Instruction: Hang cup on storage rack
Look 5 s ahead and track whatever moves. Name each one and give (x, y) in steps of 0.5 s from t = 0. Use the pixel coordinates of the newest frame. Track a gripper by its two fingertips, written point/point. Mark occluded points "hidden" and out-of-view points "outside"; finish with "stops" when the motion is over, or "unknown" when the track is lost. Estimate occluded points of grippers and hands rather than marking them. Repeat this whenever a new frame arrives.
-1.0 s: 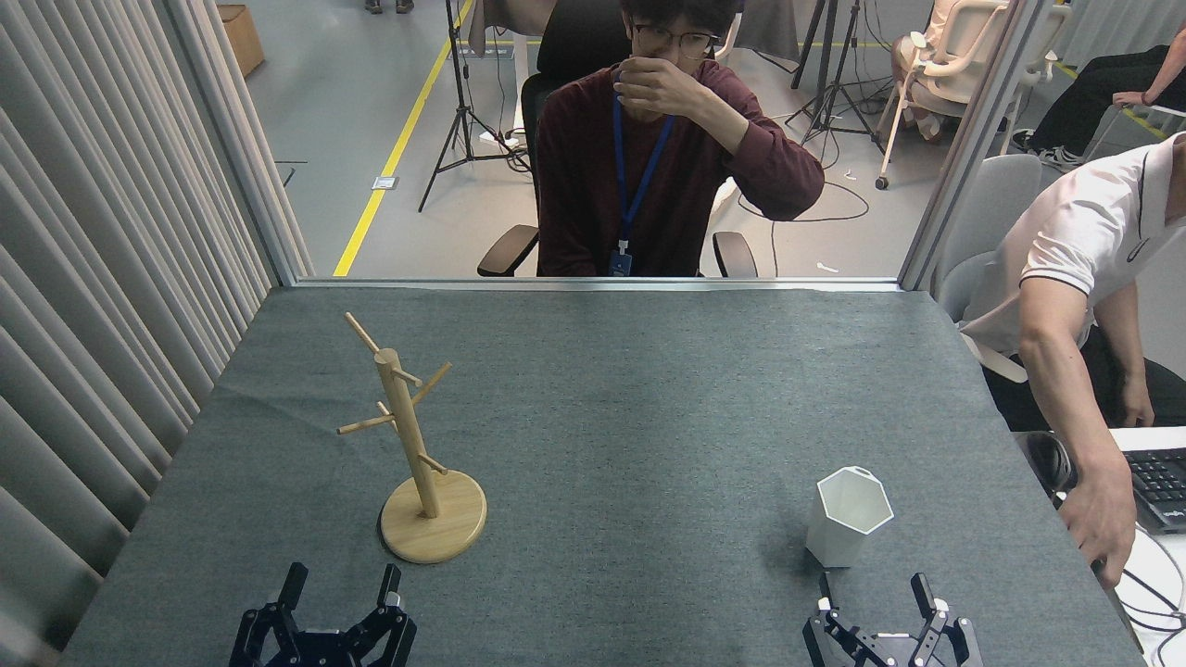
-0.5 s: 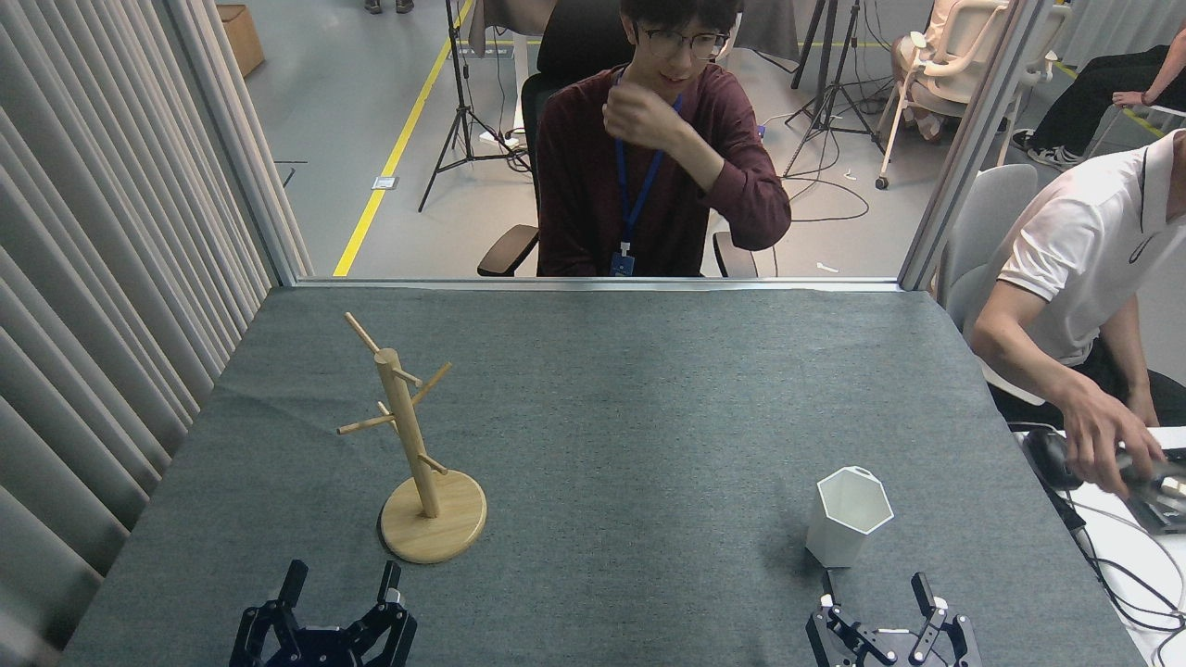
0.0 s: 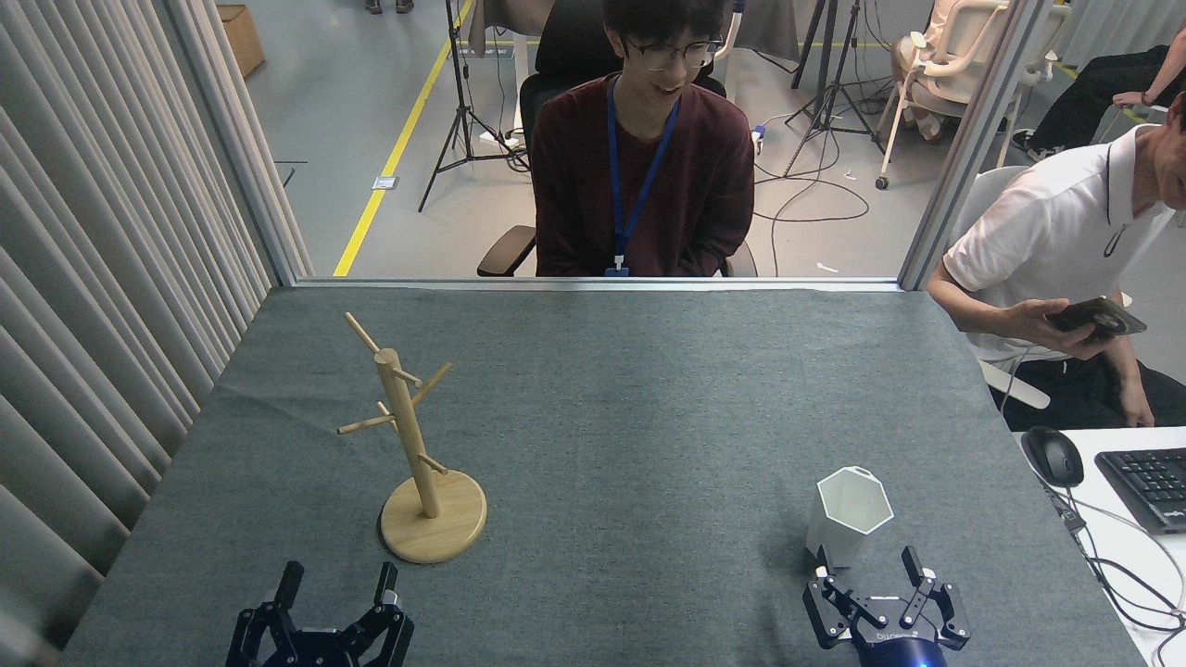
white hexagonal cup: (847, 517) (847, 517) (853, 513) (854, 510) (858, 473) (747, 452) (614, 492) (545, 518) (520, 564) (513, 574) (506, 559)
robot's left gripper: (301, 561)/(387, 560) (299, 561)/(385, 560) (293, 561)/(380, 560) (291, 557)/(378, 557) (317, 546)/(405, 556) (415, 557)/(498, 587) (484, 556)/(564, 600) (483, 552)/(563, 596) (482, 551)/(562, 594) (503, 547)/(546, 570) (512, 537)/(538, 551)
robot's right gripper: (901, 546)/(824, 548) (897, 527)/(822, 528) (898, 505)/(824, 507) (871, 493)/(824, 493) (874, 453)/(824, 456) (757, 435)/(705, 447) (625, 471)/(569, 494) (563, 492)/(503, 522) (536, 536)/(474, 571) (525, 556)/(464, 593) (545, 559)/(454, 615)

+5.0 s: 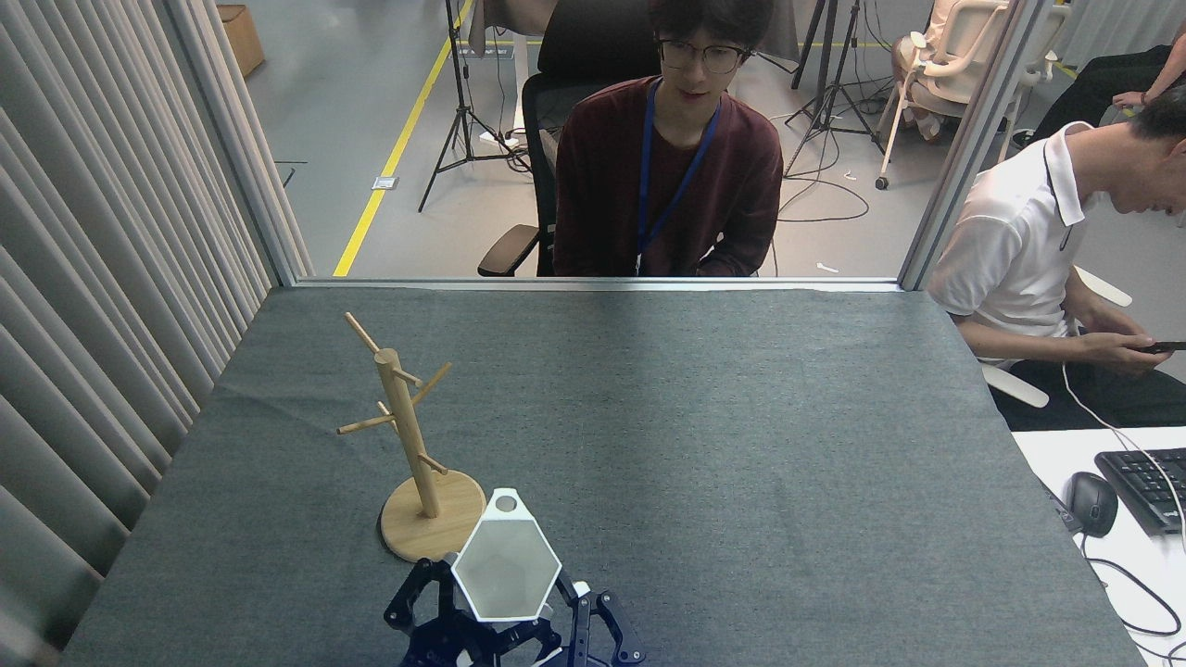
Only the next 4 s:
white hexagonal cup: (506, 560) (502, 554) (451, 537) (351, 499) (339, 464) (368, 458) (393, 463) stops
robot's left gripper: (513, 539)/(539, 553) (509, 532)/(535, 545) (453, 517)/(477, 524) (318, 474)/(340, 475) (314, 448)/(336, 450) (341, 435)/(366, 439) (351, 451)/(427, 472) (342, 507)/(418, 527) (295, 553)/(380, 556)
robot's right gripper: (546, 558)/(454, 614) (671, 459)/(576, 481) (872, 544)/(789, 543) (879, 557)/(796, 556) (880, 555)/(797, 554) (895, 554)/(811, 551) (904, 556)/(820, 552) (906, 554)/(821, 550) (892, 549)/(809, 553)

